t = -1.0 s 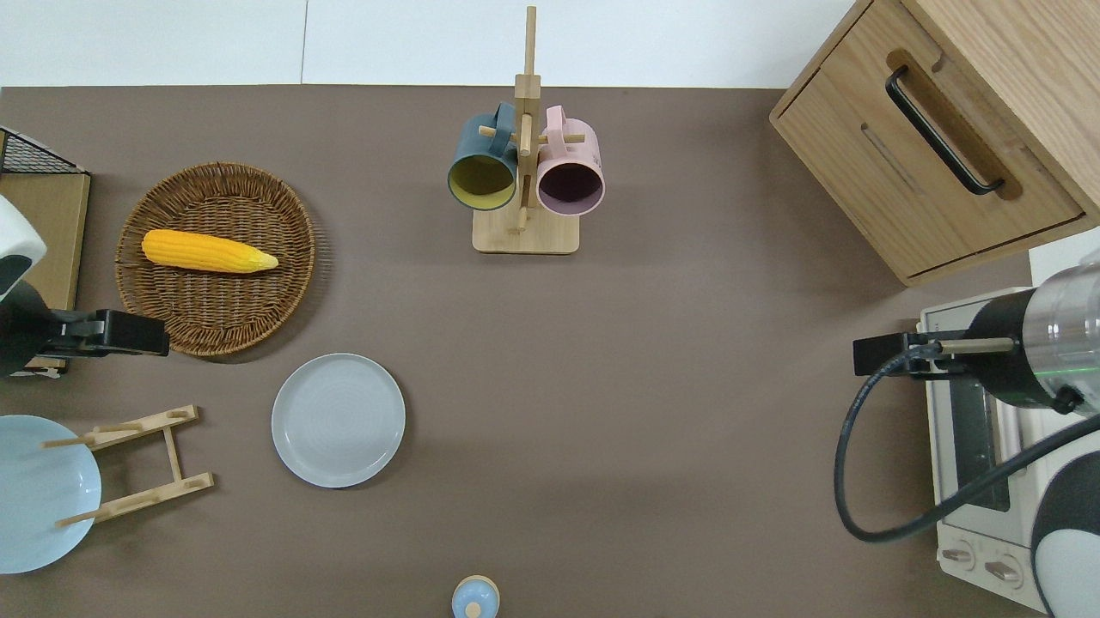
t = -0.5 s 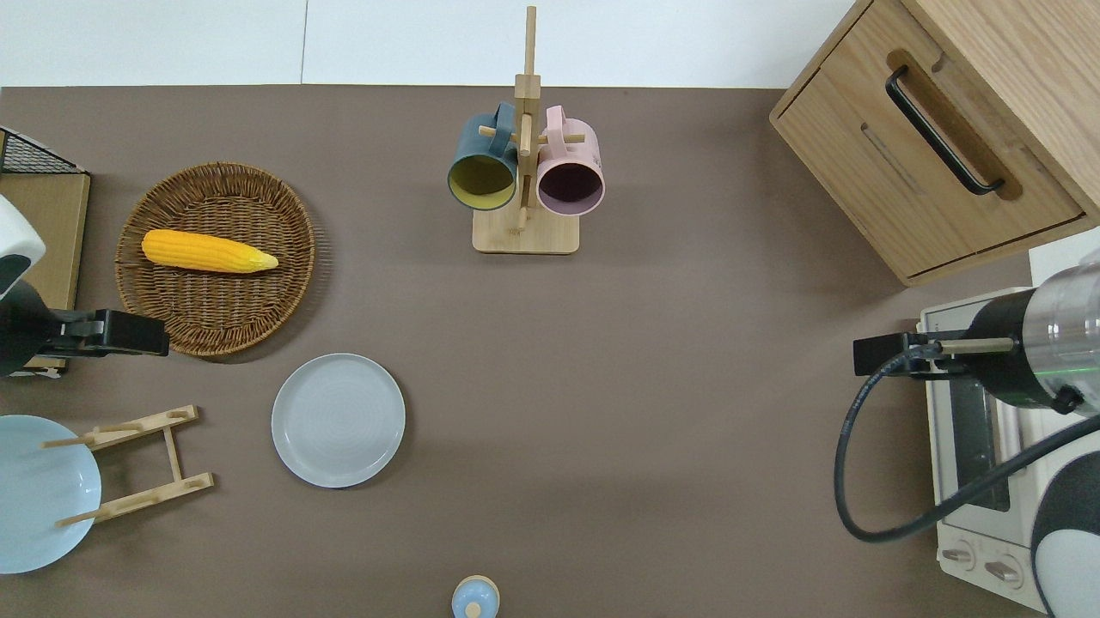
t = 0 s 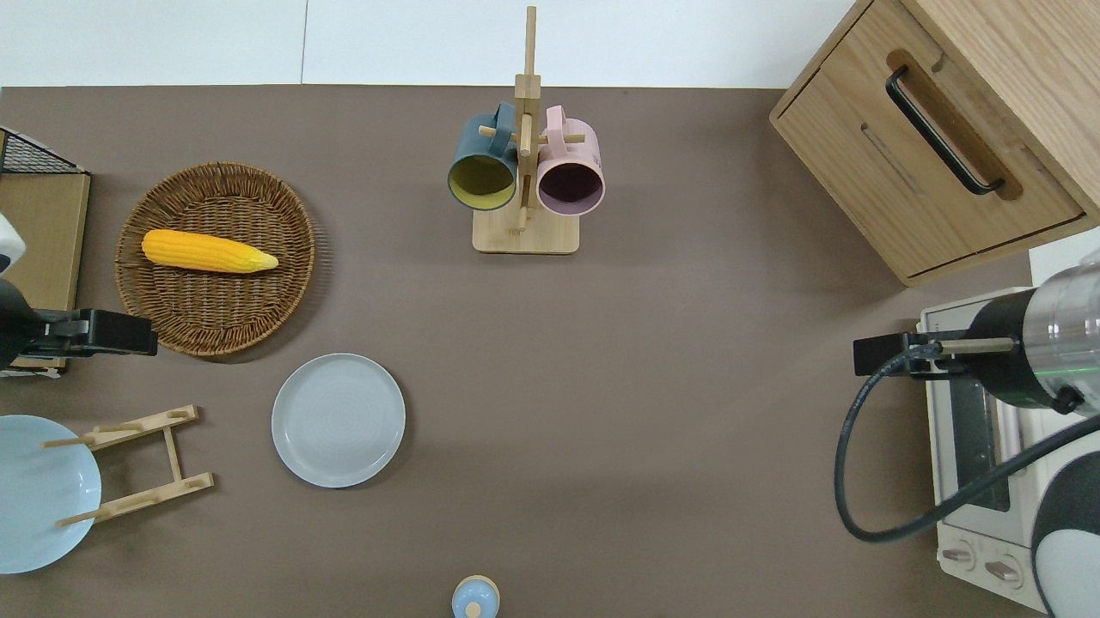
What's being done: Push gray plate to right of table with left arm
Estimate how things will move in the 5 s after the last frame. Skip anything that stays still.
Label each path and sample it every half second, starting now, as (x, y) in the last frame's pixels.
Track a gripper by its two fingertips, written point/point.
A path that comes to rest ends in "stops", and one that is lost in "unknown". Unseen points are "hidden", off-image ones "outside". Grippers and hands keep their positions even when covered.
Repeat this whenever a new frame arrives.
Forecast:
gray plate: (339, 421) (339, 421) (339, 421) (339, 421) (339, 421) (339, 421) (339, 421) (339, 420) (340, 419) (345, 417) (406, 421)
left gripper: (156, 333)/(156, 348) (161, 338)/(161, 353) (180, 355)/(178, 370) (211, 382)/(208, 398) (236, 400)/(233, 415) (267, 412)/(266, 428) (284, 416)/(283, 430) (299, 419)/(299, 432) (297, 414)/(297, 428) (299, 410)/(299, 424) (365, 415)/(366, 429)

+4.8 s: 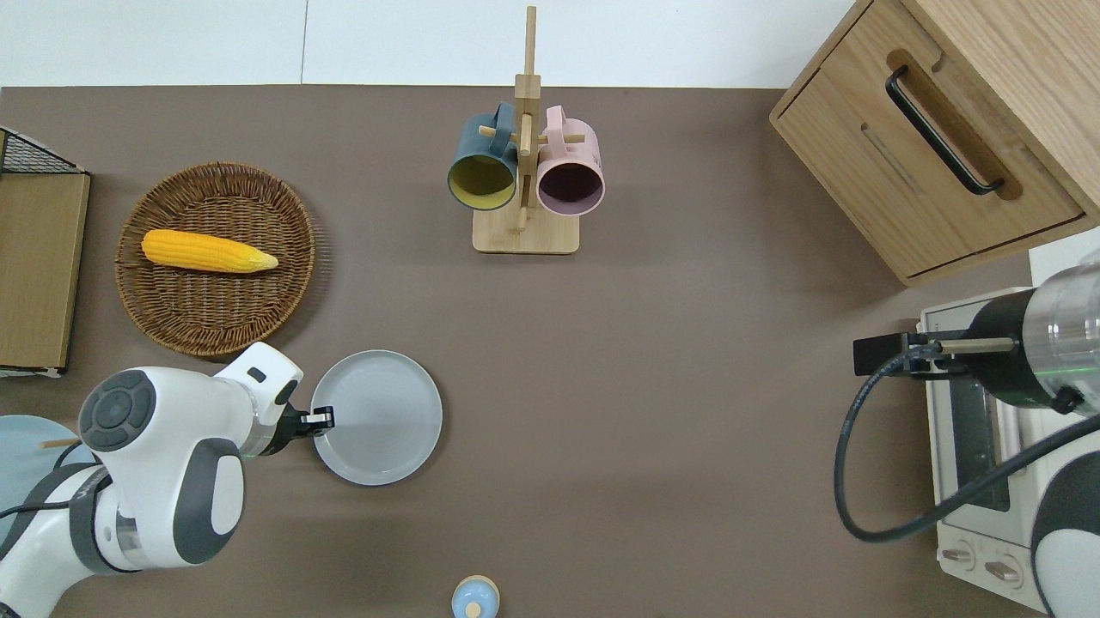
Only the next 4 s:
gray plate: (376, 417) (451, 428) (519, 435) (578, 434) (628, 438) stops
left gripper: (333, 410)/(333, 424) (413, 423)/(414, 437) (484, 433)/(486, 447) (544, 432)/(546, 447) (598, 438)/(600, 454) (618, 437)/(621, 451) (548, 412)/(549, 429) (457, 383)/(456, 403) (378, 357)/(375, 381)

